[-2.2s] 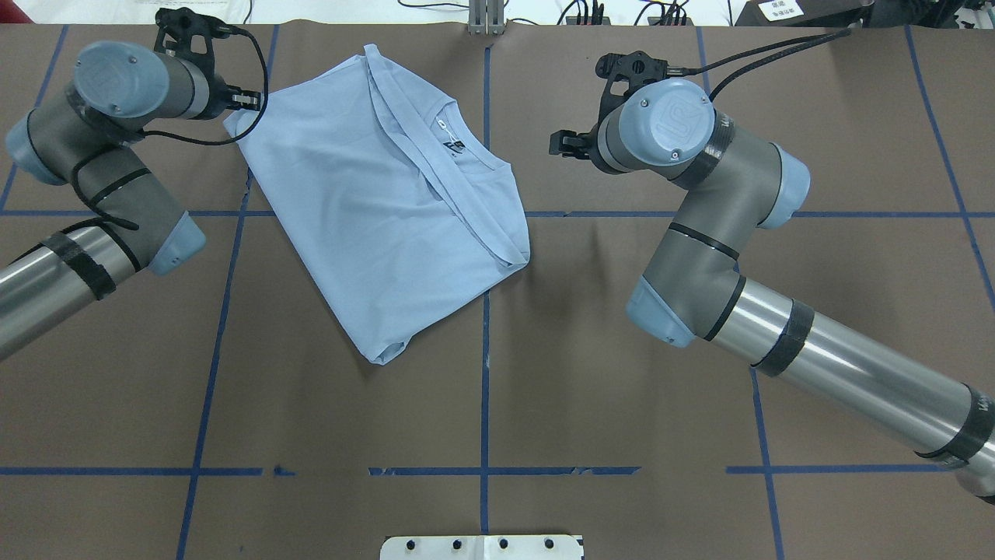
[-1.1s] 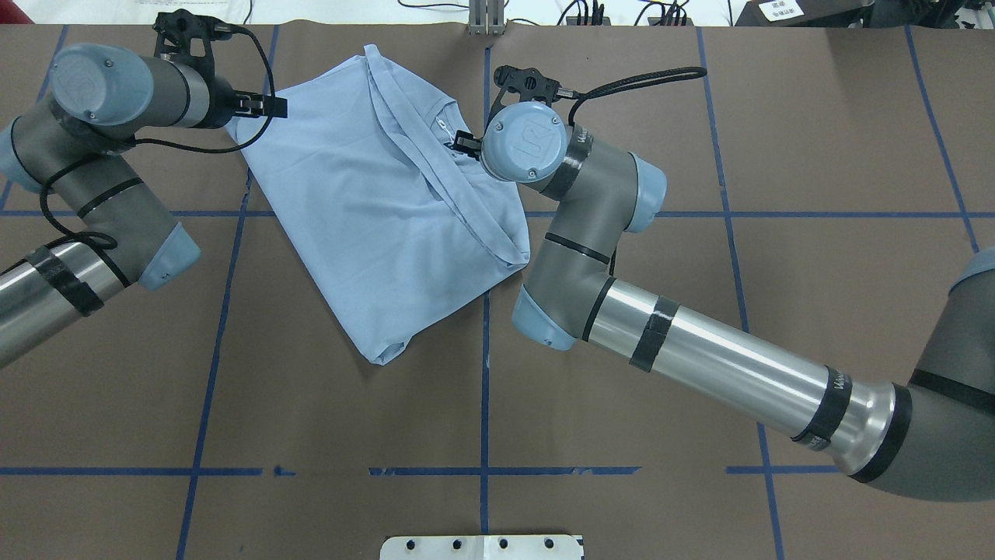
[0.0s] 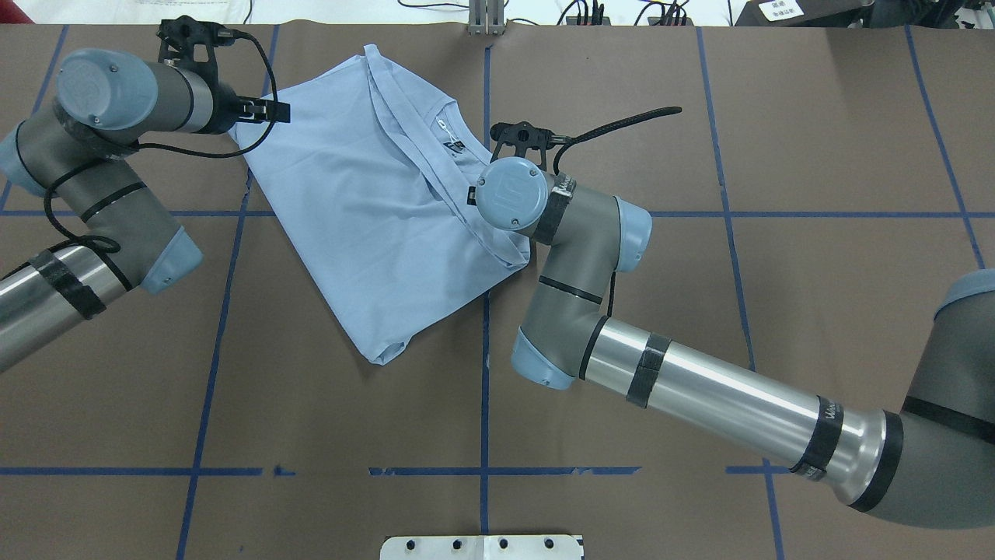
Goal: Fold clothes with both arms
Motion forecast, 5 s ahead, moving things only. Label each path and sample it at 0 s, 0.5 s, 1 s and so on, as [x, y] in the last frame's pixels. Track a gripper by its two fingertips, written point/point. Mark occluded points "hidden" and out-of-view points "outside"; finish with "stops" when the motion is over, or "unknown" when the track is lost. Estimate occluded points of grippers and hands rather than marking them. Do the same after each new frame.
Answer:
light blue shirt: [382, 204] [382, 204] [386, 206] [440, 230] [487, 277] [511, 302] [519, 308] stops
robot's left gripper: [232, 111]/[285, 116] [230, 116]/[283, 120] [230, 116]/[283, 120] [230, 116]/[283, 120] [230, 117]/[283, 120] [231, 117]/[284, 121] [235, 119]/[287, 122] [238, 123]/[290, 126] stops
robot's right gripper: [502, 204]/[528, 208] [505, 206]/[521, 209] [511, 205]/[512, 205] [564, 238]/[565, 238] [603, 344]/[604, 344] [623, 386]/[624, 386] [604, 395]/[639, 394] [586, 445]/[644, 426] [594, 468]/[630, 451] [587, 474]/[619, 458] [583, 466]/[608, 453]

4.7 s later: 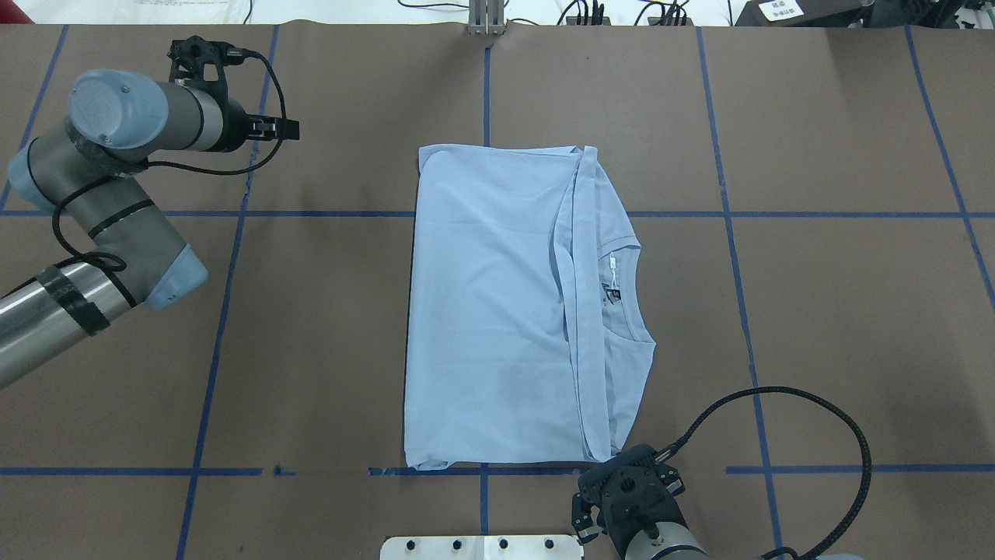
light blue shirt: [519, 308] [519, 308] [519, 308] [519, 308] [525, 314] [532, 320] stops
robot's right gripper: [584, 473]/[614, 457] [586, 460]/[606, 448] [592, 450]/[598, 447] [587, 436]/[588, 435] [628, 436]/[629, 436] [646, 468]/[648, 468] [639, 477]/[650, 477] [604, 455]/[656, 447] [609, 446]/[666, 425] [620, 431]/[676, 408] [647, 403]/[703, 380]

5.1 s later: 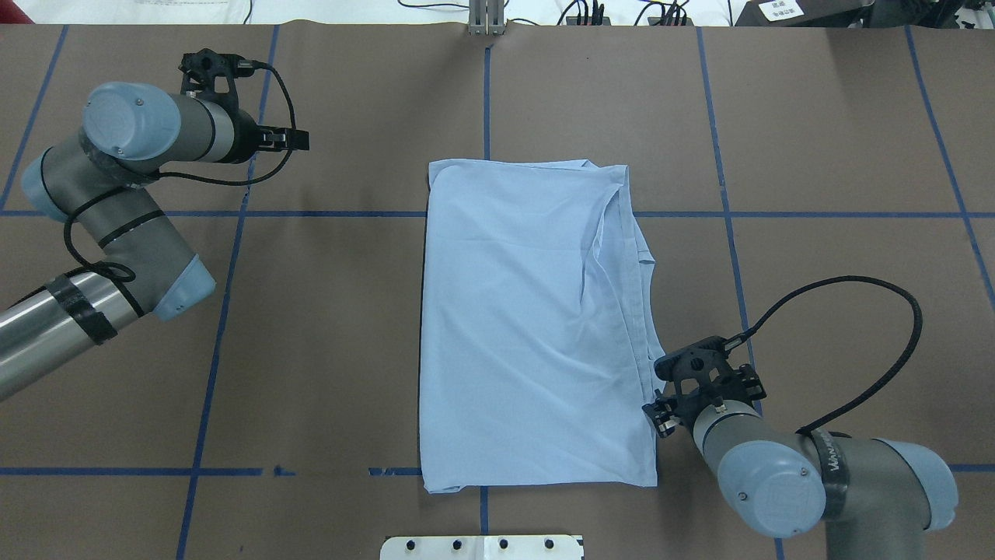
robot's left gripper: [253, 140]/[304, 142] [261, 138]/[313, 140] [303, 207]/[353, 199] [330, 340]/[376, 323] [376, 427]/[404, 410] [404, 474]/[434, 457] [421, 478]/[450, 461] [423, 479]/[452, 462] [424, 482]/[452, 466] [427, 481]/[450, 468] [432, 481]/[448, 473]
robot's right gripper: [656, 396]/[712, 374] [684, 360]/[742, 341] [667, 318]/[722, 318] [677, 309]/[724, 324] [677, 308]/[723, 331] stops

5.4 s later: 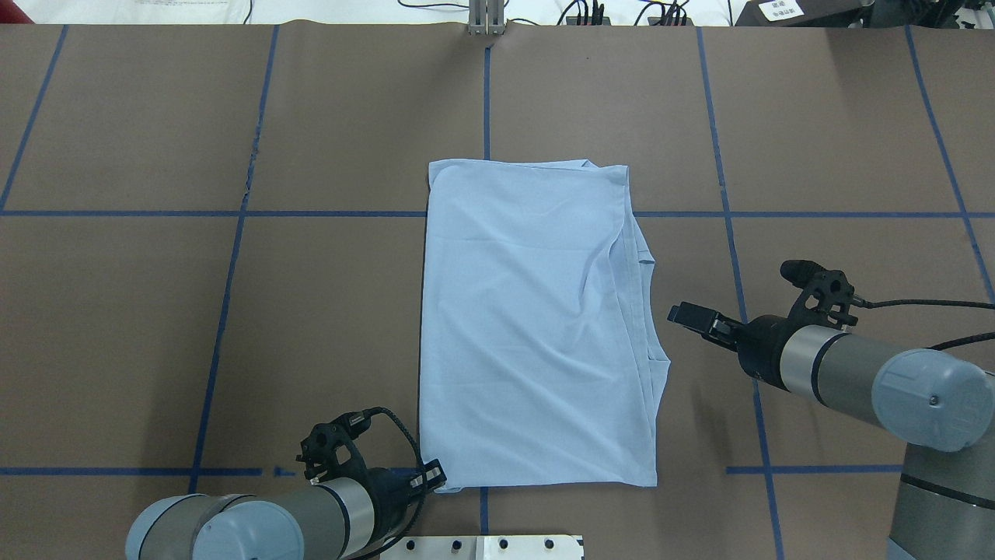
light blue shirt: [536, 325] [536, 325] [536, 325] [536, 325] [536, 325] [536, 325] [536, 325] [535, 323] [527, 323] [510, 378] [503, 389]
robot's left gripper: [437, 479]/[445, 475] [442, 477]/[443, 476] [442, 476]/[443, 476] [440, 474]/[441, 474] [440, 474]/[441, 474] [440, 477]/[441, 477] [440, 479]/[441, 478] [443, 465]/[444, 465] [440, 457]/[441, 457] [390, 484]/[391, 483] [385, 466]/[386, 465]
robot's right gripper: [671, 313]/[717, 337] [646, 332]/[689, 359] [594, 386]/[639, 417] [586, 437]/[633, 469] [591, 455]/[638, 486] [593, 452]/[629, 477] [585, 440]/[611, 461] [586, 427]/[590, 430] [575, 415]/[578, 418] [591, 455]/[595, 459] [589, 460]/[593, 463]

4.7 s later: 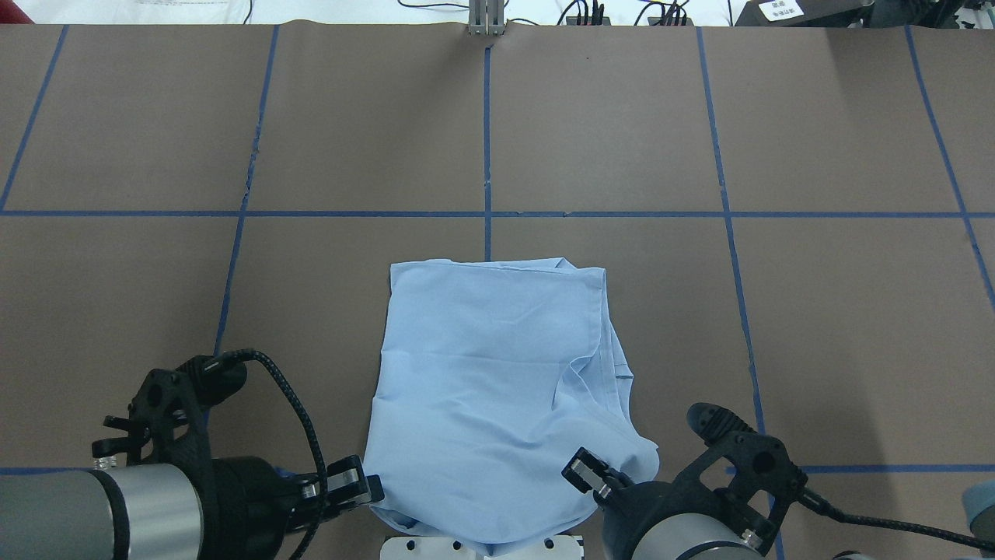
light blue shirt: [504, 404] [502, 381] [502, 362] [501, 355] [499, 348] stops
robot's left gripper: [378, 488]/[379, 487] [390, 439]/[391, 439] [398, 372]/[399, 372] [399, 314]/[400, 314] [398, 277]/[399, 276] [401, 276]/[402, 276] [408, 275]/[409, 274] [409, 275]/[410, 274] [400, 279]/[418, 274] [381, 280]/[439, 271] [376, 278]/[435, 270]
robot's right gripper: [597, 470]/[601, 473] [574, 436]/[578, 439] [552, 351]/[556, 353] [557, 317]/[560, 319] [558, 310]/[561, 312] [555, 301]/[558, 303] [557, 291]/[560, 293] [544, 285]/[547, 287] [534, 271]/[560, 284] [516, 275]/[574, 289] [514, 310]/[571, 315]

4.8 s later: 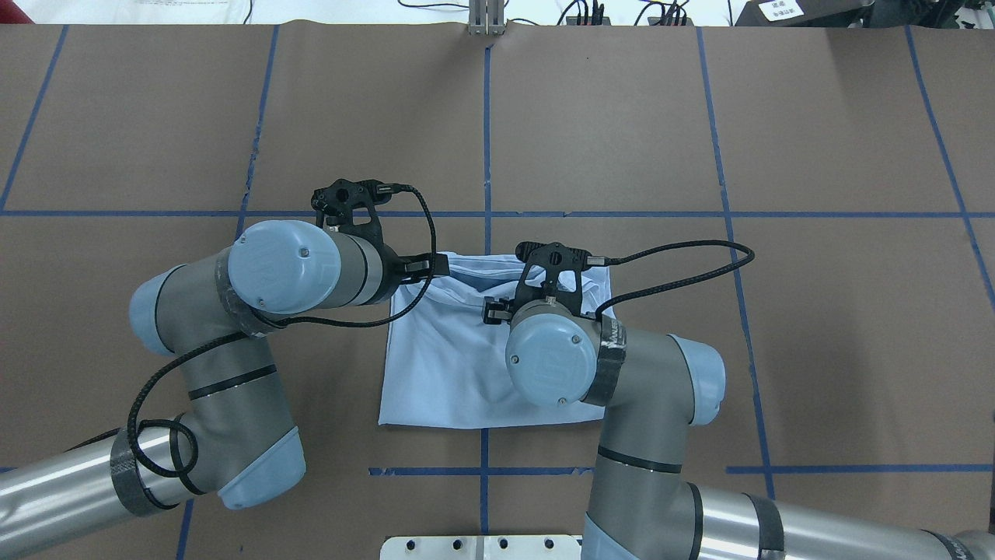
light blue shirt: [499, 342] [499, 342] [521, 314] [533, 299] stops
robot's left gripper: [377, 278]/[435, 270] [376, 278]/[435, 270] [376, 280]/[434, 271] [381, 285]/[437, 276] [415, 275]/[470, 268] [438, 267]/[492, 260] [419, 233]/[471, 225] [387, 187]/[438, 179] [359, 179]/[415, 175] [238, 156]/[305, 166] [8, 84]/[84, 117]
robot's right gripper: [508, 310]/[566, 317] [534, 284]/[589, 290] [576, 203]/[631, 206] [563, 179]/[619, 185] [563, 178]/[619, 184] [567, 178]/[622, 184] [567, 178]/[623, 183] [567, 178]/[622, 183] [600, 165]/[657, 166] [770, 123]/[838, 108] [955, 111]/outside

